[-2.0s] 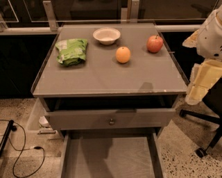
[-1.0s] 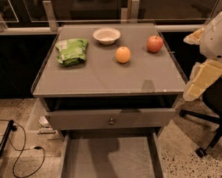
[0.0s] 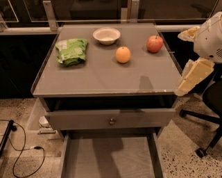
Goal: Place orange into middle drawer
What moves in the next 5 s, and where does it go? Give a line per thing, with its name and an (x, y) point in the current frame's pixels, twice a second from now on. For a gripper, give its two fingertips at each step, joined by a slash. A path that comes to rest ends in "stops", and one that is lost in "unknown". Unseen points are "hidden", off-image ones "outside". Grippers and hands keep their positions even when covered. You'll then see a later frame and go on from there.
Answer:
robot gripper with yellow fingers: (179, 36)/(179, 94) (163, 36)/(159, 86) (152, 36)/(147, 81) (144, 37)/(139, 77) (136, 38)/(130, 72) (132, 39)/(126, 72) (129, 40)/(124, 72) (127, 41)/(121, 71) (123, 44)/(119, 68) (121, 47)/(118, 64) (121, 49)/(118, 63)

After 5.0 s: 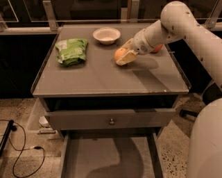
orange: (122, 56) (122, 56) (126, 57) (133, 58) (143, 65) (156, 86) (161, 93) (155, 106) (146, 132) (143, 140) (140, 145)
robot gripper with yellow fingers: (121, 49)/(118, 63) (121, 49)/(118, 63) (125, 50)/(123, 65) (131, 51)/(129, 67) (140, 56)/(138, 74) (153, 74)/(150, 96) (158, 81)/(154, 103) (151, 95)/(149, 117) (143, 121)/(142, 144) (140, 130)/(139, 152) (137, 135)/(136, 156)

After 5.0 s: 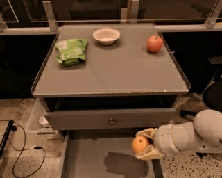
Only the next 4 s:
orange: (140, 145) (134, 152) (128, 156) (127, 160) (126, 160) (123, 160) (122, 161) stops
robot gripper with yellow fingers: (137, 135)/(136, 156) (131, 143)/(129, 161) (127, 148)/(124, 165) (127, 151)/(123, 168) (125, 152)/(122, 168) (123, 152)/(119, 168) (122, 153)/(118, 168) stops

